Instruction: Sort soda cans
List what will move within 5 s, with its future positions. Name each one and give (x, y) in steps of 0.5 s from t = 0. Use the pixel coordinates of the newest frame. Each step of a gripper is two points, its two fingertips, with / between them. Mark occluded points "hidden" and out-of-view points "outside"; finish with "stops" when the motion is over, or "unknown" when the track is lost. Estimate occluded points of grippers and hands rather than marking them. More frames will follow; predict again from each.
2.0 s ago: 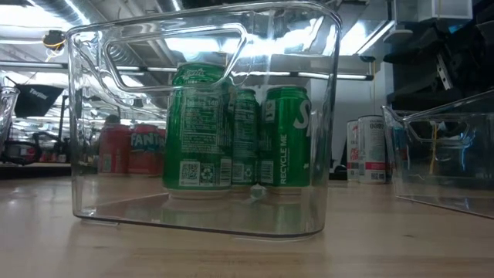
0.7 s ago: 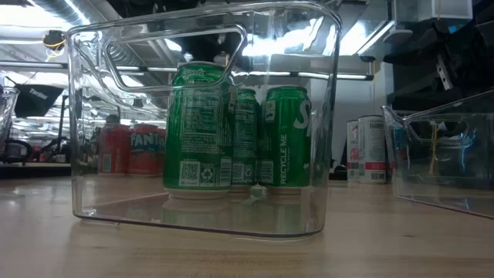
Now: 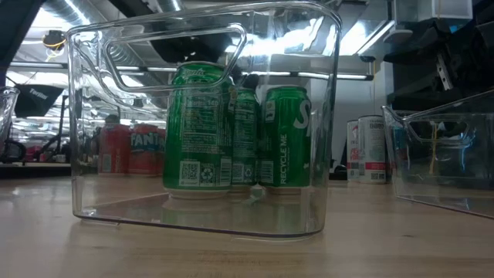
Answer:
green Sprite can: hidden hidden hidden hidden hidden hidden (253, 60) (257, 18) (261, 10) (266, 25) (278, 69)
robot's left gripper: (238, 115)/(260, 108) (242, 124)/(263, 118) (242, 137)/(263, 134) (241, 143)/(262, 141) (243, 145)/(258, 143) (247, 135)/(262, 133) (260, 76)/(275, 68) (268, 12)/outside outside (279, 16)/outside (297, 56)/(303, 23)

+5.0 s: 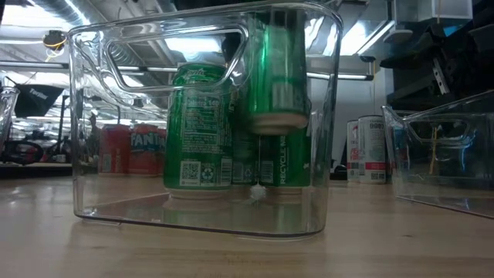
green Sprite can: (278, 69) (279, 110) (278, 120) (277, 131) (270, 133) stops
robot's left gripper: (297, 56)/(303, 23) (303, 96)/(309, 79) (305, 96)/(310, 78) (304, 97)/(310, 78) (300, 83)/(303, 61) (256, 33)/(256, 8) (215, 57)/(215, 36) (215, 54)/(211, 38) (214, 55)/(208, 44) (214, 55)/(207, 46) (211, 61)/(203, 53)
robot's right gripper: (391, 102)/(381, 63) (391, 102)/(381, 63) (391, 102)/(381, 64) (391, 102)/(381, 64) (391, 102)/(381, 63) (387, 81)/(382, 44) (375, 83)/(365, 51) (376, 74)/(357, 49) (385, 92)/(368, 70) (391, 113)/(377, 97) (381, 131)/(368, 117)

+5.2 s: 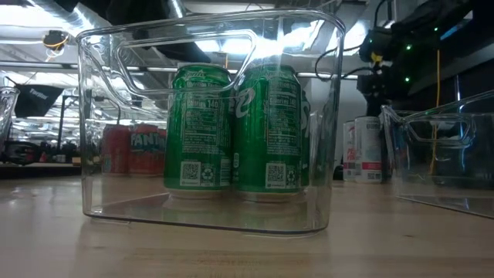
white and green Celsius can: (368, 150) (365, 149) (360, 149) (353, 149) (351, 149) (346, 149) (344, 149) (336, 149) (330, 149) (325, 149) (320, 149)
robot's right gripper: (379, 135)/(365, 122) (372, 133)/(357, 121) (362, 137)/(348, 126) (354, 140)/(340, 129) (356, 145)/(341, 134) (347, 146)/(332, 136) (348, 147)/(334, 137) (337, 139)/(323, 129) (336, 139)/(324, 128) (332, 149)/(320, 140) (332, 140)/(321, 132)

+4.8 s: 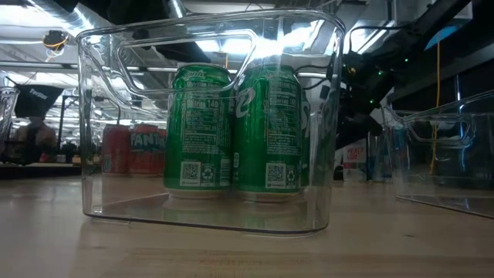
robot's right gripper: (329, 146)/(319, 138) (322, 111)/(313, 104) (321, 104)/(309, 97) (322, 104)/(307, 96) (325, 121)/(308, 115) (324, 140)/(304, 132) (323, 146)/(307, 140) (315, 142)/(306, 138) (323, 135)/(307, 129) (311, 134)/(300, 129) (307, 134)/(297, 129)

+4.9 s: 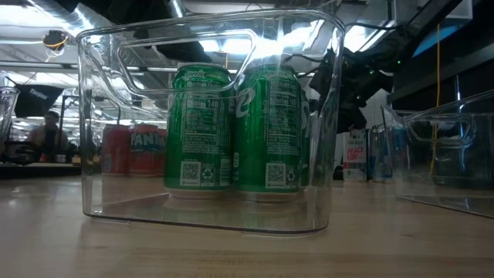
white and green Celsius can: (319, 149) (319, 149) (319, 149) (318, 149) (317, 148) (319, 134) (353, 75) (391, 34) (426, 25) (444, 57) (446, 101)
robot's left gripper: (211, 62)/(204, 53) (212, 60)/(205, 51) (216, 72)/(209, 66) stops
robot's right gripper: (307, 135)/(297, 129) (307, 132)/(293, 125) (294, 129)/(282, 121) (289, 137)/(279, 128) (281, 136)/(274, 129) (291, 105)/(282, 100) (344, 53)/(329, 51) (402, 12)/(371, 19) outside (457, 37)/(402, 47) (453, 83)/(402, 87)

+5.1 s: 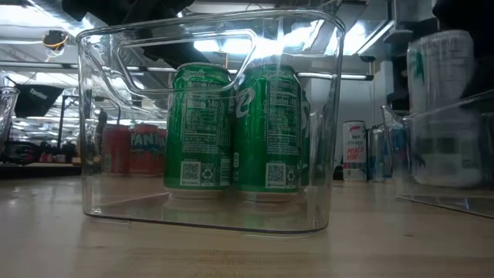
white and green Celsius can: (445, 109) (450, 126) stops
robot's right gripper: (454, 95)/(403, 97) (457, 94)/(391, 95) (476, 27)/(396, 47) (367, 18)/(353, 1) (346, 45)/(341, 25) (346, 80)/(336, 65) (353, 104)/(343, 92) (354, 116)/(344, 106) (358, 122)/(347, 113) (358, 136)/(347, 128) (360, 143)/(348, 135)

